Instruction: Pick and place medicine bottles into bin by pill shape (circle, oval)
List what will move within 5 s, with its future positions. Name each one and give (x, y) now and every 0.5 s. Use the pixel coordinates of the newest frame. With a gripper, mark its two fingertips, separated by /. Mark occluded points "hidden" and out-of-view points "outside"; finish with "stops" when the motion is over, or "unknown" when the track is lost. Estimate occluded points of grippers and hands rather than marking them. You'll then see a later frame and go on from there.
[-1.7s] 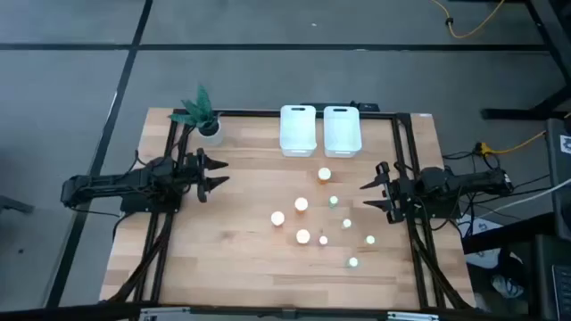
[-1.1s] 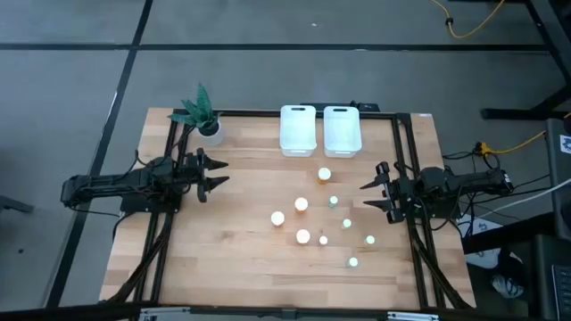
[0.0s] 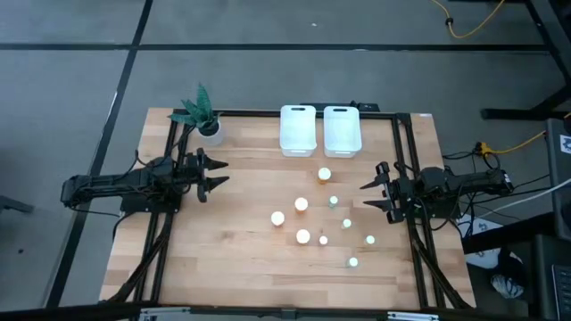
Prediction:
robot's left gripper: (229, 166)/(230, 178) (229, 166)/(230, 178) (229, 166)/(230, 178) (229, 166)/(230, 178) (229, 166)/(230, 177) (226, 155)/(229, 165) (220, 144)/(225, 153) (219, 144)/(225, 153) (219, 143)/(225, 153) (229, 155)/(231, 166) (262, 166)/(265, 179)
robot's right gripper: (364, 202)/(360, 189) (364, 202)/(360, 189) (364, 199)/(360, 188) (367, 189)/(364, 178) (362, 186)/(360, 176) (356, 182)/(356, 173) (359, 178)/(359, 168) (363, 174)/(367, 167) (356, 197)/(361, 189) stops

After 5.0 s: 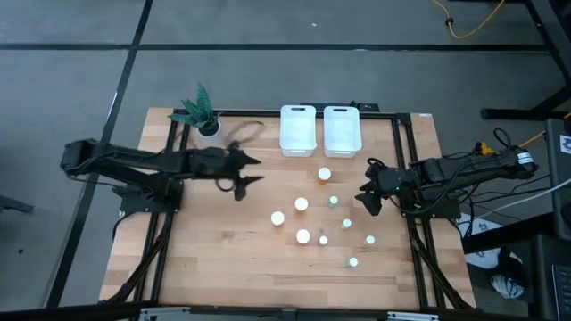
orange pill bottle with white cap: (277, 219) (277, 219) (277, 219) (280, 219) (282, 219) (285, 218) (293, 184) (303, 132) (304, 119) stops
robot's left gripper: (262, 166)/(265, 179) (264, 198)/(262, 211) (276, 212)/(274, 225) (281, 214)/(278, 226) (285, 213)/(282, 226) (285, 212)/(283, 223) (292, 176)/(292, 187) (301, 120)/(303, 130) (303, 111)/(306, 119) stops

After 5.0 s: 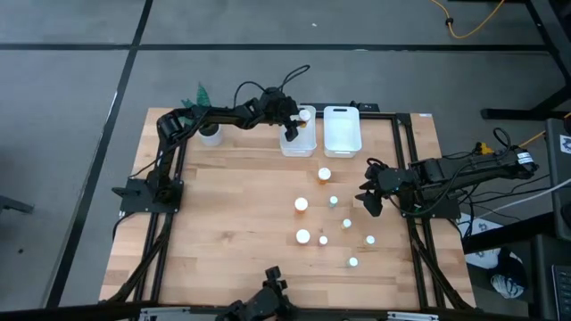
robot's left gripper: (302, 114)/(305, 122) (299, 113)/(302, 121) (299, 114)/(302, 122) (298, 113)/(302, 124) (298, 114)/(303, 125) (299, 99)/(305, 108) (297, 113)/(302, 121) (298, 117)/(303, 127) (297, 116)/(304, 128) (296, 113)/(303, 125) (297, 119)/(304, 131)

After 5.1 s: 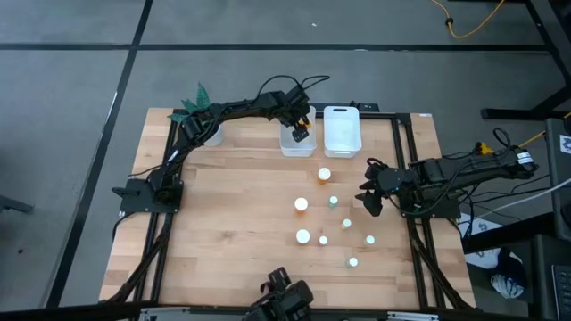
orange pill bottle with white cap: (303, 125) (303, 122) (302, 122) (298, 125) (296, 128) (291, 132) (291, 129) (292, 128) (291, 129) stops
white plastic bin: (298, 130) (296, 131) (295, 131) (291, 132) (290, 133) (286, 135) stops
robot's left gripper: (297, 119)/(304, 131) (296, 124)/(303, 135) (294, 126)/(301, 135) (286, 131)/(290, 139) (287, 127)/(291, 136) (276, 135)/(279, 145) (276, 132)/(279, 141) (286, 117)/(290, 126) (282, 113)/(289, 124) (282, 119)/(290, 129) (282, 128)/(291, 137)

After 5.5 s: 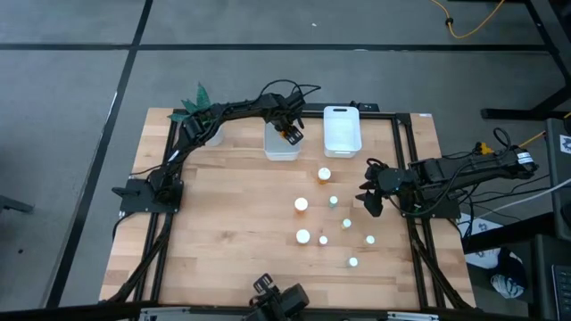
orange pill bottle with white cap: (286, 132) (294, 129) (304, 144) (308, 166) (313, 171) (318, 176) (319, 176) (327, 156) (342, 117) (344, 107) (335, 115)
robot's left gripper: (285, 128)/(290, 134) (287, 120)/(292, 126) (302, 144)/(302, 153) (310, 164)/(308, 173) (316, 170)/(314, 179) (318, 174)/(316, 184) (317, 167)/(315, 179) (283, 136)/(285, 150) (266, 129)/(269, 142) (255, 140)/(258, 151) (255, 144)/(258, 155)
robot's right gripper: (357, 197)/(361, 189) (356, 197)/(360, 188) (336, 184)/(338, 172) (322, 181)/(324, 166) (320, 183)/(321, 164) (320, 182)/(321, 166) (320, 181)/(321, 169) (324, 164)/(327, 153) (344, 115)/(353, 107) (336, 119)/(344, 114) (329, 121)/(337, 117)

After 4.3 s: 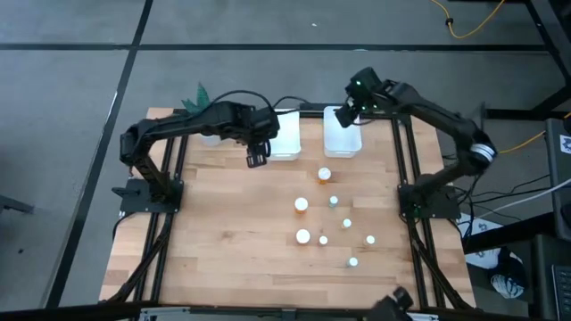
orange pill bottle with white cap: (348, 104) (339, 112) (332, 119) stops
robot's right gripper: (344, 114)/(352, 108) (331, 122)/(339, 117) (328, 122)/(338, 117) (330, 119)/(340, 113) (340, 147)/(348, 138) (338, 188)/(342, 175) (331, 187)/(334, 175) (326, 181)/(330, 169) (321, 180)/(324, 168) (316, 182)/(318, 169) (315, 180)/(317, 170)

